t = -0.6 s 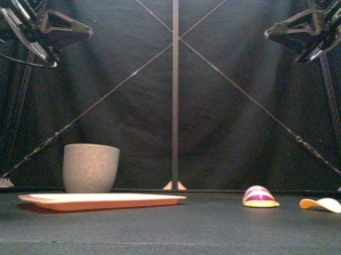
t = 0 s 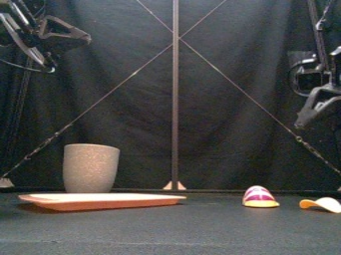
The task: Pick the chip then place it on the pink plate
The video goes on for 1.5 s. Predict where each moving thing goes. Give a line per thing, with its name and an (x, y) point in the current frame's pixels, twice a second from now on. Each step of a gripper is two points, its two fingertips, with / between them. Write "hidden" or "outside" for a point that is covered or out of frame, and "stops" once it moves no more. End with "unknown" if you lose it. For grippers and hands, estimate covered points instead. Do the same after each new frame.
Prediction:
left gripper: (90, 38)/(88, 42) (88, 43)/(87, 46) stops
right gripper: (297, 125)/(296, 127) (326, 151)/(320, 150) (323, 177)/(317, 176) (322, 193)/(317, 191)

